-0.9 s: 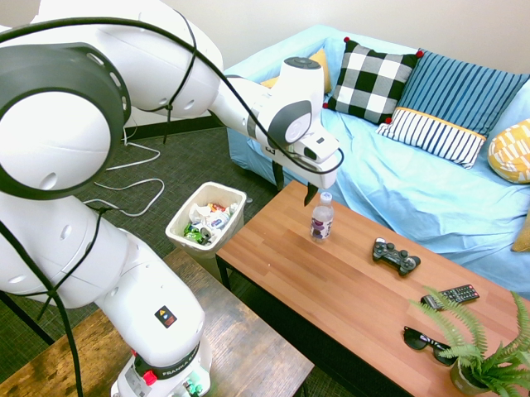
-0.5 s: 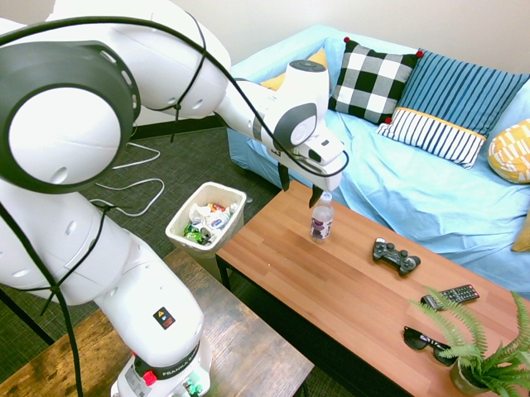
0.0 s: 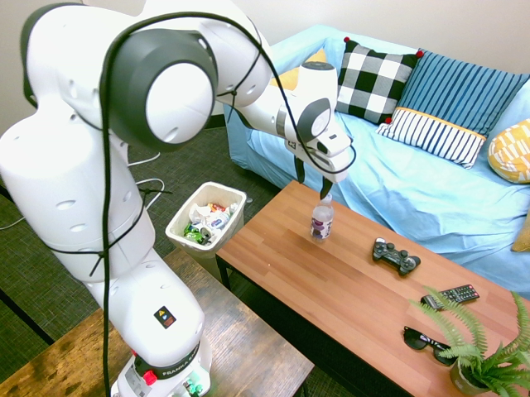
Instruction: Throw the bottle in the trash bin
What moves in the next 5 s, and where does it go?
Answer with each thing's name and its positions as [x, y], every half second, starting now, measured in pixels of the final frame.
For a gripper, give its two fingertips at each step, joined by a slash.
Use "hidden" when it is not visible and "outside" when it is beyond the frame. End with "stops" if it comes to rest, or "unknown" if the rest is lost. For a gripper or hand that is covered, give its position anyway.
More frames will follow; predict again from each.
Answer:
clear plastic bottle: [322, 218] [322, 218] [322, 218] [322, 218] [322, 218] [321, 217] [321, 207] [306, 152] [250, 143] [228, 149] [218, 160]
gripper: [323, 196]/[303, 181] [328, 197]/[312, 182] [331, 203]/[315, 189] [331, 208]/[316, 194] [331, 209]/[317, 195] [329, 207]/[320, 198] [329, 202]/[323, 196] [313, 138]/[306, 134] [252, 113]/[245, 111] [224, 140]/[217, 139] [218, 159]/[211, 158]

